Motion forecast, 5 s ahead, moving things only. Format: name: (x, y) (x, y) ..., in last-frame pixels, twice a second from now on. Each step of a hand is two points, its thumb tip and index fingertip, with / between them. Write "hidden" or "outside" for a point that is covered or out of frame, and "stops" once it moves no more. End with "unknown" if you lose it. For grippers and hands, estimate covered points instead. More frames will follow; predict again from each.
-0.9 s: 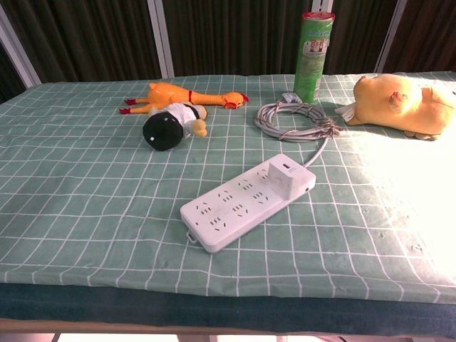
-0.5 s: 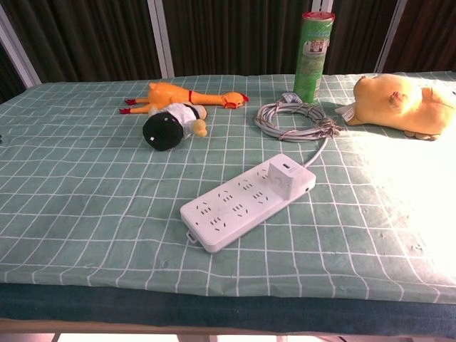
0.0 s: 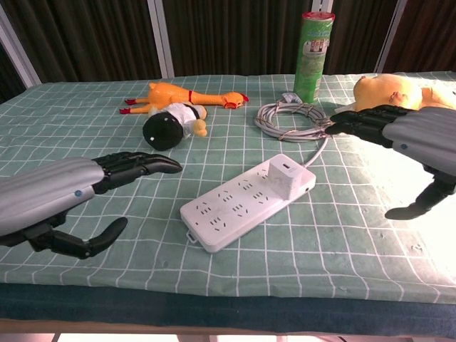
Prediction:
white charger plug: (286, 178) (286, 178) (286, 178) (286, 178) (285, 178) (283, 178) (282, 179) (280, 179) (285, 171) (314, 148) (377, 144)
left robot hand: (125, 220)/(181, 169) (190, 230)/(238, 190) (209, 248)/(256, 213) (211, 249)/(256, 217) (210, 250)/(255, 219) (208, 251)/(253, 220) (206, 252)/(252, 221) (207, 252)/(252, 221) (206, 251)/(252, 220) (206, 243)/(252, 211) (198, 226)/(246, 190)
right robot hand: (386, 215)/(326, 131) (352, 208)/(298, 133) (338, 211)/(284, 140) (328, 215)/(274, 147) (315, 209)/(265, 151) (301, 205)/(264, 162) (292, 201)/(264, 167) (288, 201)/(263, 170) (293, 194)/(267, 163) (320, 173)/(295, 140) (388, 167)/(356, 135)

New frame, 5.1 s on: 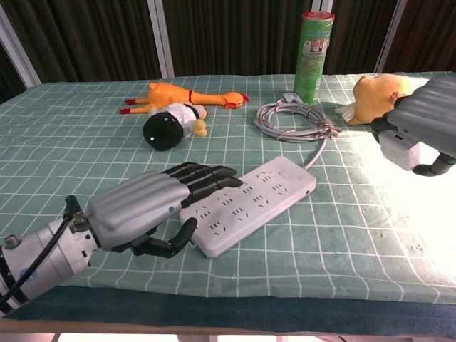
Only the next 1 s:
white charger plug: (400, 148) (403, 205) (402, 207)
left robot hand: (194, 220)/(242, 183) (160, 209)/(206, 167) (43, 176)/(86, 126)
right robot hand: (413, 170)/(378, 140) (438, 215)/(368, 170) (455, 150)/(425, 88)

